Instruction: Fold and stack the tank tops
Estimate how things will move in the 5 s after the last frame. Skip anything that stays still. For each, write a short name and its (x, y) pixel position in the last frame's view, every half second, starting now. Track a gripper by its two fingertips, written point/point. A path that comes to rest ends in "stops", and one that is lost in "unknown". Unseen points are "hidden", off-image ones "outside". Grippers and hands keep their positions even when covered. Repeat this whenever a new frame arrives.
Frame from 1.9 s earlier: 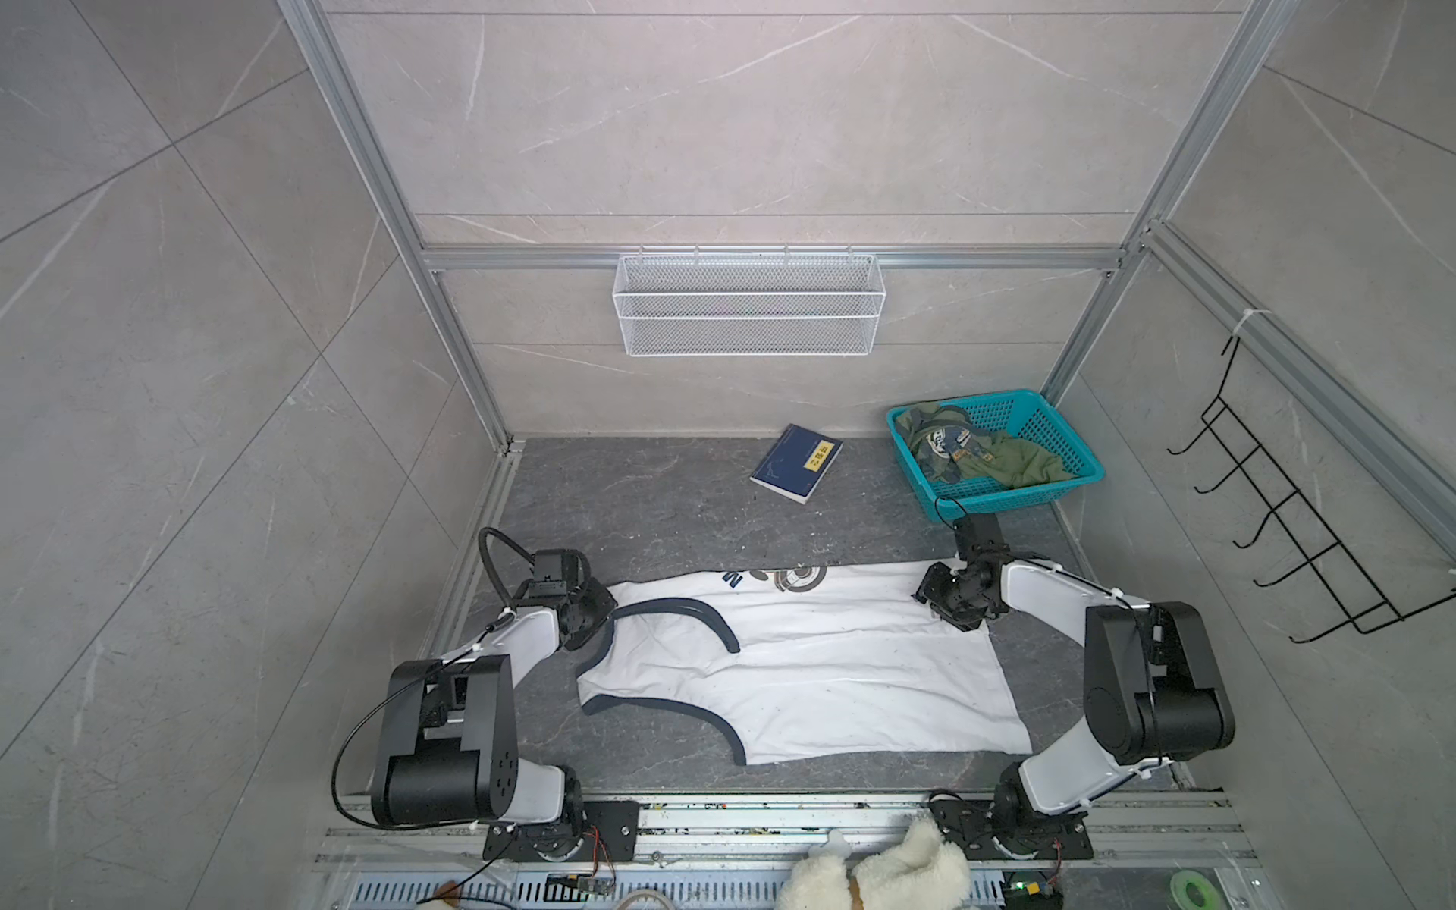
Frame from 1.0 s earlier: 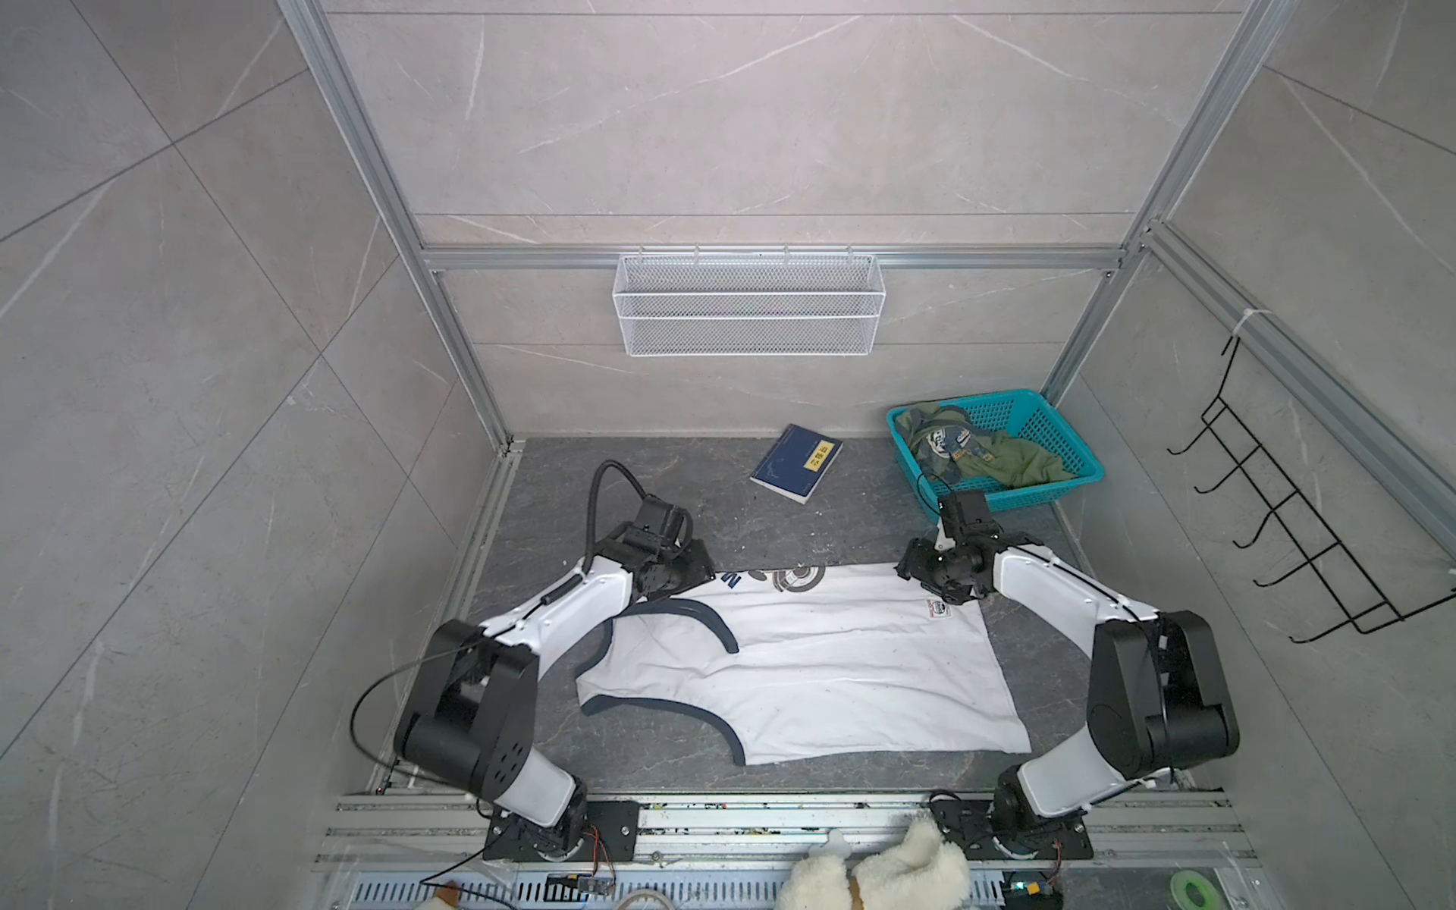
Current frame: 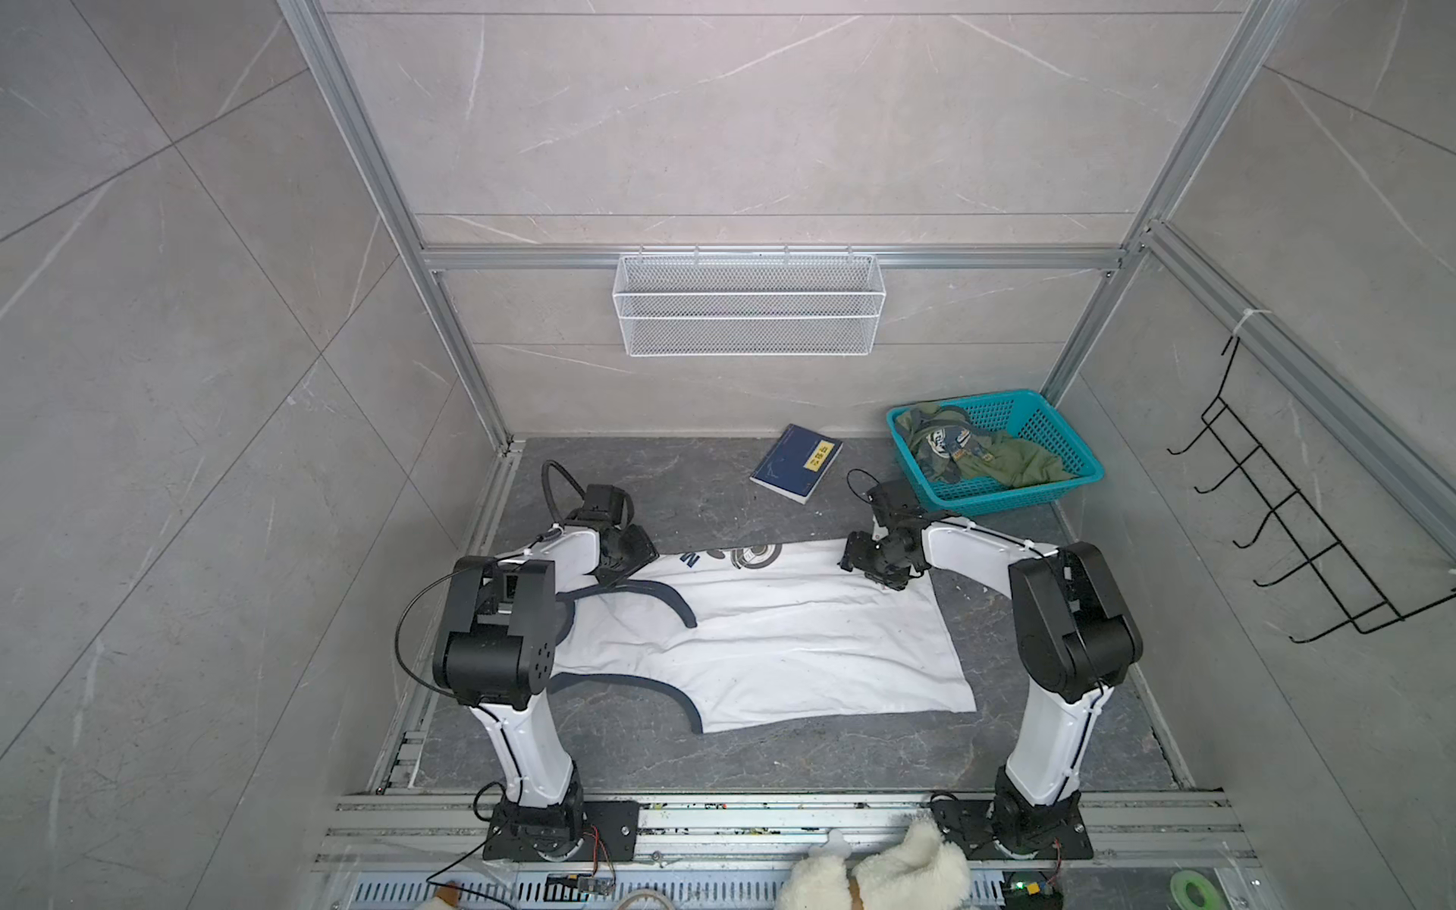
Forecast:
white tank top with navy trim: (762, 632) (749, 609) (749, 605) (749, 605) (749, 605) (749, 605) (748, 606) (744, 605) (739, 592) (732, 577) (728, 572)
robot's left gripper: (629, 578)/(653, 559) (625, 549)/(650, 531) (641, 546)/(678, 528) (657, 678)/(701, 667) (661, 707)/(695, 696) (674, 700)/(701, 690) (681, 698)/(695, 692) (685, 690)/(691, 688) (686, 640)/(690, 638) (680, 590)/(683, 588) (682, 567)/(689, 564)
robot's right gripper: (843, 565)/(875, 578) (831, 545)/(862, 558) (866, 543)/(904, 557) (911, 634)/(953, 651) (933, 670)/(970, 694) (930, 669)/(962, 692) (930, 676)/(947, 689) (941, 675)/(944, 678) (941, 619)/(941, 619) (929, 563)/(930, 563) (917, 546)/(918, 547)

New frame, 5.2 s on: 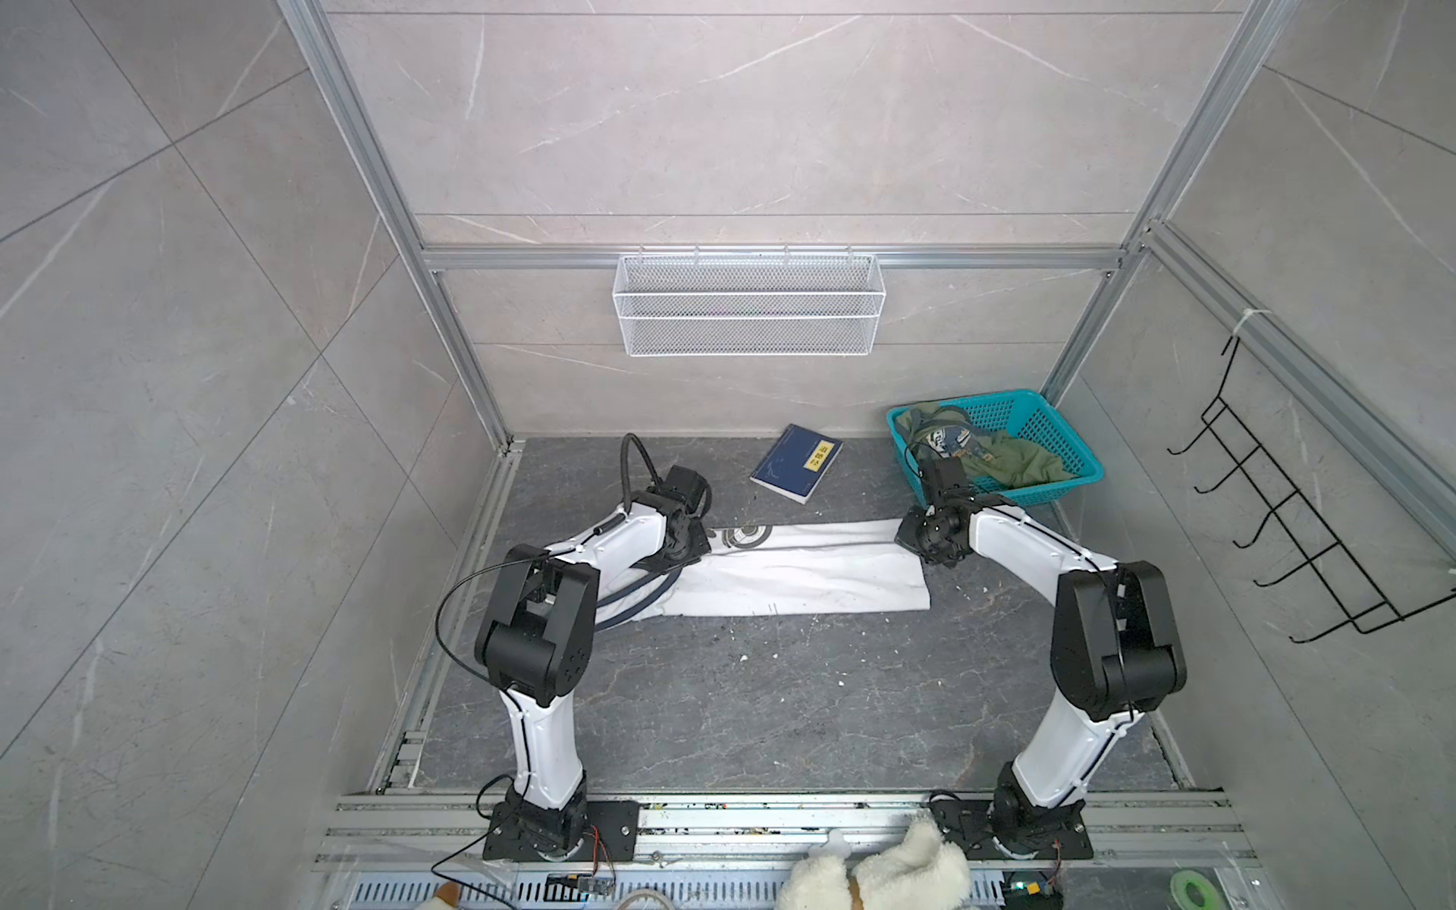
robot's left gripper: (683, 563)/(689, 561) (669, 562)/(696, 549) (647, 584)/(682, 570) (549, 656)/(572, 623) (550, 651)/(562, 625) (553, 617)/(554, 615) (543, 594)/(544, 592) (530, 610)/(540, 588) (630, 571)/(662, 547) (659, 613)/(689, 592) (614, 603)/(644, 580)
robot's right gripper: (914, 545)/(915, 545) (901, 527)/(925, 540) (858, 549)/(886, 557) (856, 556)/(885, 564) (854, 554)/(883, 562) (853, 561)/(881, 570) (857, 561)/(885, 570) (859, 558)/(886, 567) (837, 534)/(871, 542) (830, 548)/(864, 555) (846, 568)/(880, 575)

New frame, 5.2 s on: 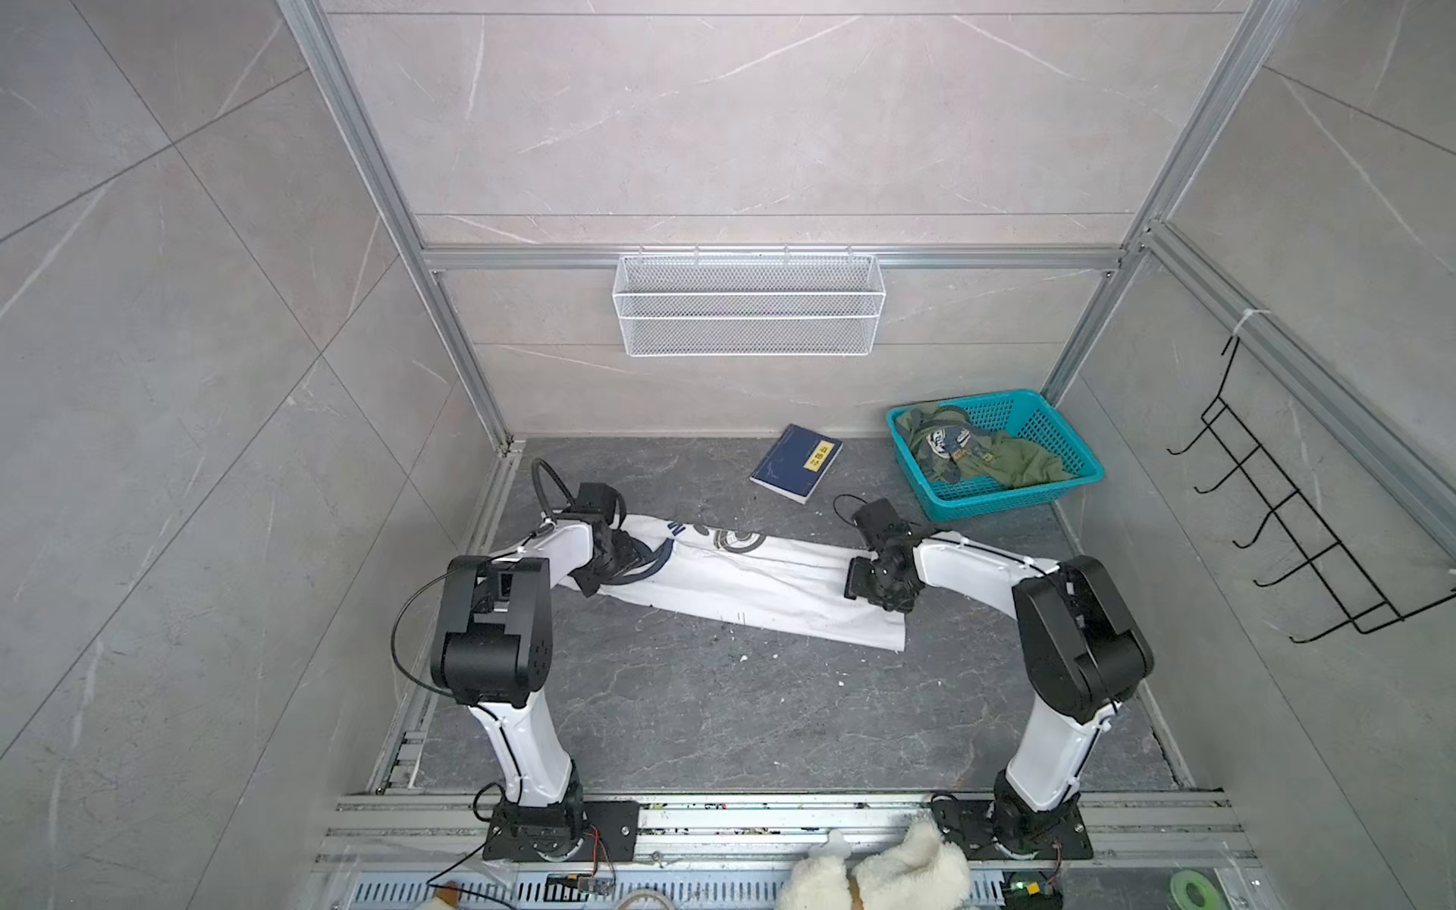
white tank top with navy trim: (728, 576) (714, 590) (701, 595) (703, 598) (702, 599) (690, 612) stops
robot's left gripper: (603, 588)/(633, 566) (569, 554)/(598, 531) (552, 524)/(578, 502) (549, 517)/(579, 493) (563, 531)/(590, 508) (573, 503)/(597, 483) (574, 493)/(607, 465) (614, 603)/(656, 572) (673, 771)/(720, 751) (691, 782)/(722, 761) (724, 784)/(743, 770)
robot's right gripper: (852, 591)/(887, 600) (839, 641)/(875, 651) (806, 677)/(847, 684) (818, 641)/(864, 645) (829, 649)/(874, 648) (781, 700)/(825, 692) (768, 694)/(815, 682) (804, 685)/(847, 675) (807, 704)/(845, 698) (805, 713)/(833, 709) (810, 716)/(824, 715)

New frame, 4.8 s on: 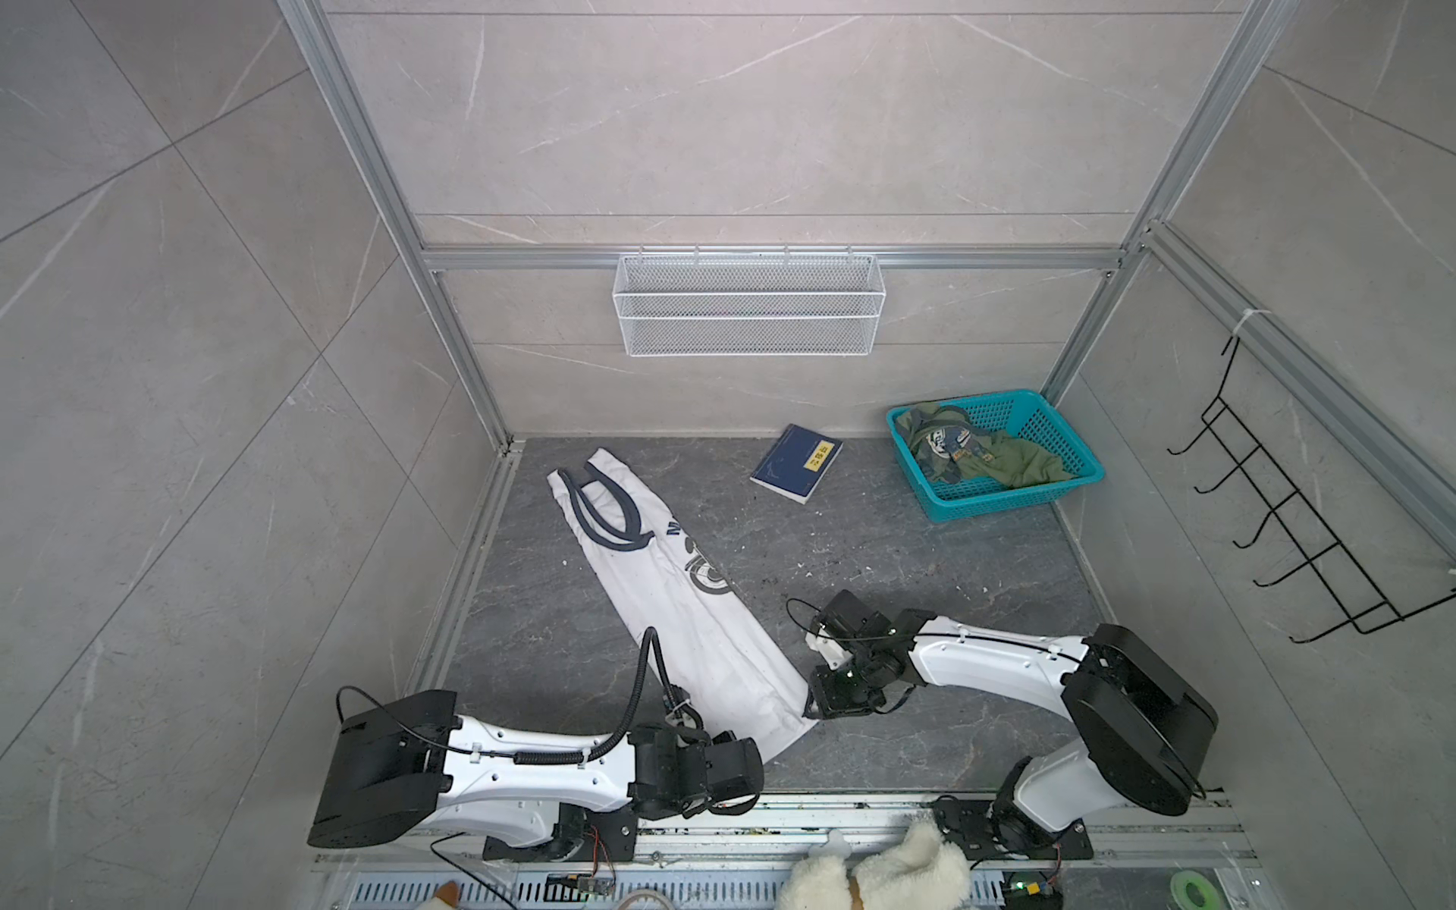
white tank top with navy trim: (685, 621) (683, 619) (671, 598) (651, 564) (647, 554) (641, 545) (635, 538) (635, 534) (659, 544) (705, 589) (718, 588)
robot's left gripper: (715, 781)/(740, 762) (727, 784)/(739, 776) (708, 725)/(709, 724) (658, 648)/(658, 648) (626, 589)/(626, 589) (610, 570)/(610, 570) (601, 556)/(601, 556) (605, 573)/(605, 573) (633, 582)/(633, 582) (683, 649)/(683, 649) (678, 592)/(678, 592)
robot's right gripper: (807, 715)/(827, 713) (813, 717)/(820, 716) (794, 670)/(796, 670) (734, 593)/(735, 593) (697, 535)/(698, 535) (688, 532)/(689, 531) (660, 505)/(661, 505) (670, 529)/(671, 529) (698, 563)/(698, 563) (779, 633)/(779, 633) (764, 555)/(764, 555)

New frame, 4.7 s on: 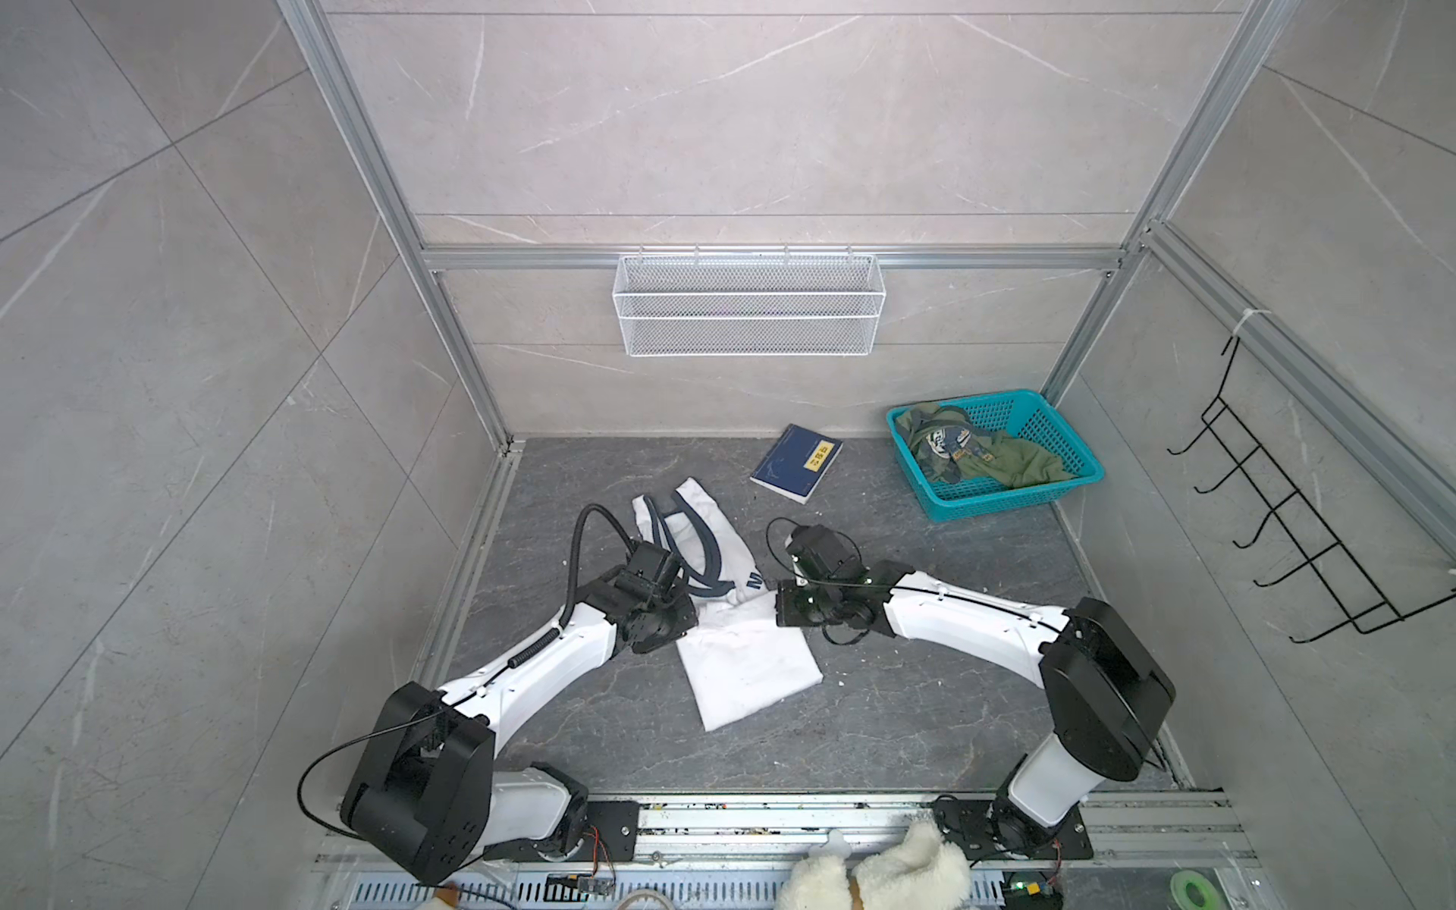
white tank top with navy trim: (723, 607) (714, 576) (707, 566) stops
robot's left gripper: (682, 627)/(682, 627) (667, 590)/(667, 590) (661, 572)/(661, 572) (652, 586)/(657, 583) (666, 566)/(666, 566) (674, 551)/(674, 551) (646, 577)/(664, 564) (631, 566)/(665, 545) (672, 574)/(699, 561) (654, 557)/(678, 542) (647, 579)/(681, 556)
robot's right gripper: (779, 607)/(780, 607) (756, 551)/(757, 551) (745, 533)/(746, 533) (739, 545)/(740, 545) (745, 541)/(746, 541) (754, 542)/(755, 542) (734, 532)/(752, 531) (735, 524)/(764, 521) (742, 543)/(763, 540) (720, 523)/(738, 519) (763, 537)/(788, 535)

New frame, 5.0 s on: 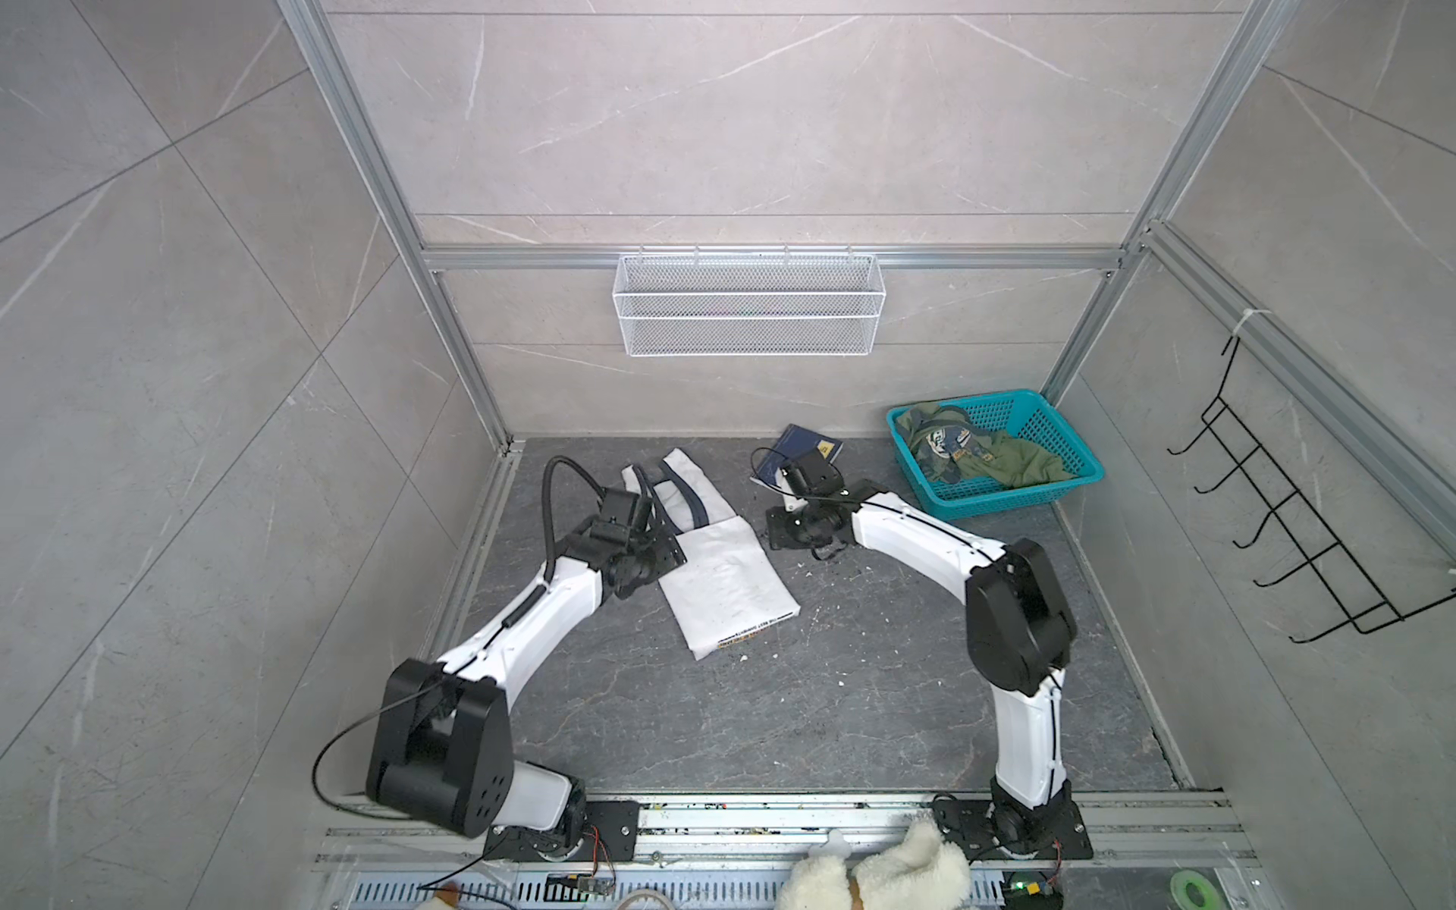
robot's left gripper: (647, 579)/(681, 556) (668, 676)/(698, 650) (689, 666)/(708, 647) (699, 659)/(704, 653) (700, 667)/(700, 667) (695, 649)/(695, 649) (687, 611)/(687, 611) (678, 593)/(678, 593) (678, 589)/(678, 589) (662, 532)/(662, 532) (672, 494)/(672, 494)
robot's right gripper: (763, 537)/(789, 535) (796, 607)/(820, 611) (783, 604)/(801, 609) (787, 613)/(795, 614) (801, 629)/(802, 629) (813, 618)/(814, 618) (808, 568)/(809, 568) (792, 552)/(793, 552) (793, 552)/(794, 553) (765, 506)/(765, 506) (761, 482)/(762, 482)

